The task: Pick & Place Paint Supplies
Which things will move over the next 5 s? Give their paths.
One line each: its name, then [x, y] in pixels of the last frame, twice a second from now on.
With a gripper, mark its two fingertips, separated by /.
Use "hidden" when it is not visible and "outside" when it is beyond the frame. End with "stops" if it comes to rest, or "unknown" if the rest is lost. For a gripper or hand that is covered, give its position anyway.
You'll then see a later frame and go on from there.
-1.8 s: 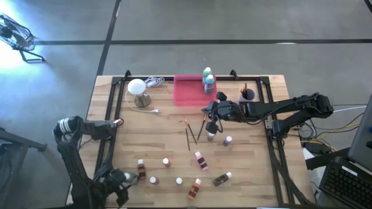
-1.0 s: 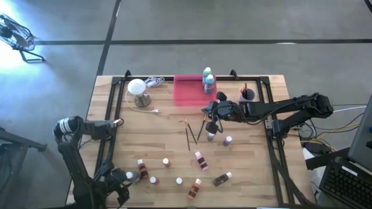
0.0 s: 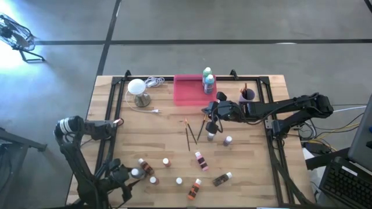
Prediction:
large black paint bottle: [138, 173] [138, 172] [138, 170] [141, 160] [153, 143] [172, 136] [187, 133] [195, 134] [196, 133] [198, 123] [202, 96]
robot's left gripper: [136, 170]/[140, 181] [138, 166]/[142, 177] [139, 167]/[141, 174] [141, 158]/[143, 166] [154, 138]/[157, 145] [175, 131]/[176, 139] [191, 130]/[191, 137] [199, 129]/[199, 137] [198, 129]/[198, 136] [193, 120]/[194, 133] [179, 105]/[184, 118]
robot's right gripper: [202, 111]/[202, 111] [202, 111]/[202, 111] [201, 110]/[201, 110] [192, 121]/[192, 121] [191, 127]/[191, 122] [192, 132]/[190, 122] [192, 131]/[190, 123] [193, 133]/[191, 125] [193, 132]/[192, 127] [192, 127]/[192, 122] [197, 94]/[199, 90]

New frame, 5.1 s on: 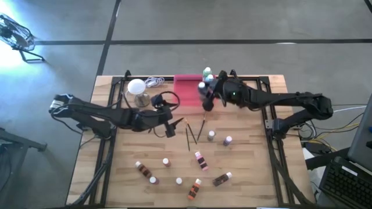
large black paint bottle: [203, 91] [208, 85] [210, 85] [211, 86] [212, 87] [209, 90] stops
robot's left gripper: [178, 104]/[183, 117] [173, 96]/[179, 109] [170, 87]/[177, 98] [165, 77]/[174, 87] [166, 77]/[174, 87] stops
robot's right gripper: [198, 88]/[200, 84] [205, 80]/[207, 77] [209, 80]/[212, 77] [211, 80]/[214, 78] [210, 82]/[213, 79] [206, 85]/[209, 83] [206, 86]/[209, 84] [208, 87]/[213, 83] [208, 82]/[215, 75] [210, 92]/[214, 83] [232, 121]/[235, 116]

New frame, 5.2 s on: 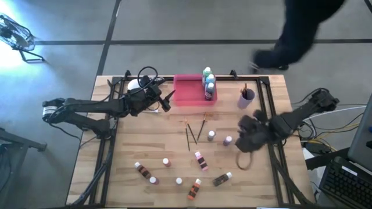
robot's left gripper: [167, 79]/[175, 90] [167, 79]/[175, 89] [168, 80]/[176, 90] [168, 81]/[176, 90] [168, 81]/[176, 91] [168, 82]/[176, 91] [167, 82]/[176, 91] [167, 82]/[176, 91] [167, 82]/[176, 91] [173, 88]/[179, 98] [199, 108]/[200, 120]
robot's right gripper: [238, 131]/[241, 127] [239, 148]/[242, 144] [233, 145]/[237, 139] [229, 144]/[233, 136] [226, 144]/[230, 136] [224, 143]/[229, 136] [221, 143]/[226, 137] [222, 141]/[226, 136] [222, 140]/[225, 136] [221, 141]/[224, 137] [220, 143]/[222, 139]

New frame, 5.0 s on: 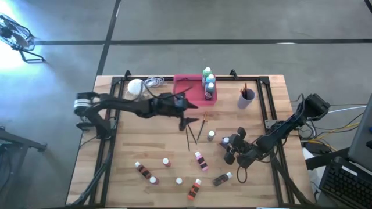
purple paint bottle: [225, 142] [225, 142] [224, 143] [223, 143] [222, 143] [222, 143] [223, 143] [220, 138] [217, 131] [214, 124] [208, 110]
pale lavender paint bottle: [211, 136] [211, 136] [211, 136] [211, 136] [211, 136] [211, 136] [211, 136] [210, 135] [210, 133] [209, 132] [208, 129]
robot's left gripper: [199, 108]/[200, 120] [216, 124]/[213, 136] [224, 133]/[221, 145] [225, 135]/[221, 146] [227, 139]/[223, 151] [227, 138]/[224, 148] [227, 139]/[225, 146] [227, 140]/[225, 146] [226, 139]/[224, 145] [220, 127]/[219, 133] [215, 101]/[215, 107]

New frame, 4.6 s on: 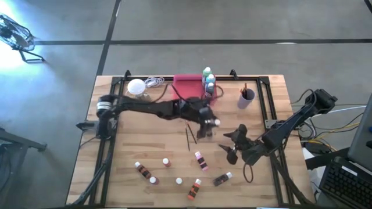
purple paint bottle: [213, 122] [206, 106] [199, 90] [194, 79] [195, 74] [196, 75] [196, 76] [196, 78] stops
pale lavender paint bottle: [209, 132] [208, 128] [207, 125] stops
robot's left gripper: [219, 120]/[219, 125] [214, 98]/[214, 104] [203, 82]/[205, 87] [196, 72]/[199, 76] [196, 68]/[199, 71] [197, 69]/[200, 72] [197, 72]/[200, 75] stops
robot's right gripper: [219, 145]/[223, 135] [221, 142]/[225, 135] [223, 141]/[227, 134] [222, 138]/[228, 131] [223, 137]/[227, 131] [223, 136]/[228, 130] [222, 134]/[228, 128] stops

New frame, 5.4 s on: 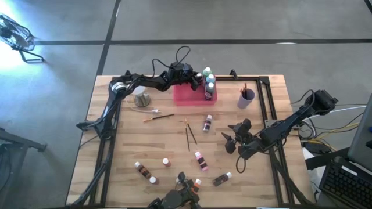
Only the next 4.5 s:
robot's left gripper: [199, 73]/[202, 76] [199, 73]/[202, 77] [199, 72]/[203, 78] [199, 66]/[202, 72] [180, 79]/[183, 88] [150, 101]/[152, 109] [143, 114]/[145, 122] [147, 116]/[149, 123] stops

